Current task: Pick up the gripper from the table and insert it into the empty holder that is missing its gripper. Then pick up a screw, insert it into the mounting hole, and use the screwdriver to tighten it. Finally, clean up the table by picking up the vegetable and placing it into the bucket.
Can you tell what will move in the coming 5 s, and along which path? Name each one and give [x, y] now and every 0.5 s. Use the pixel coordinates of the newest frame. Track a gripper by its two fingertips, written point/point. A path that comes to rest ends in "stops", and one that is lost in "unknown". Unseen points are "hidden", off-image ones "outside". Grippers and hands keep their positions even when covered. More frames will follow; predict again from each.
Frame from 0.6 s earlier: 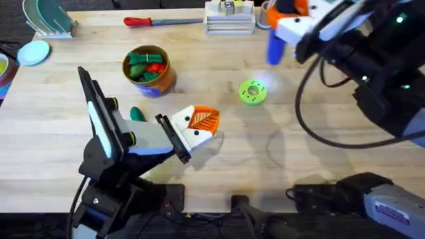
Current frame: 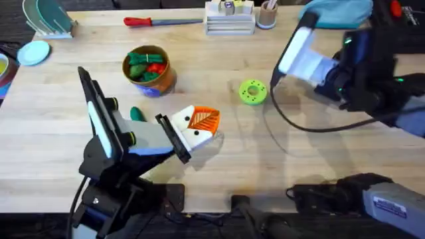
green toy cucumber: [139, 119] [139, 119] [139, 119] [139, 119] [139, 119] [139, 119] [139, 119] [139, 119] [141, 117] [135, 111] [127, 64]
left gripper: [218, 110]/[220, 114] [218, 110]/[219, 113] [213, 108]/[218, 113] [201, 104]/[216, 113] [189, 101]/[214, 114] [170, 101]/[203, 111] [141, 108]/[179, 103] [122, 120]/[159, 106] [133, 124]/[153, 116] [130, 117]/[145, 111] [120, 67]/[135, 62]
right gripper: [322, 84]/[323, 74] [313, 95]/[314, 76] [304, 97]/[306, 75] [295, 85]/[301, 70] [287, 73]/[295, 65] [282, 66]/[291, 62] stops

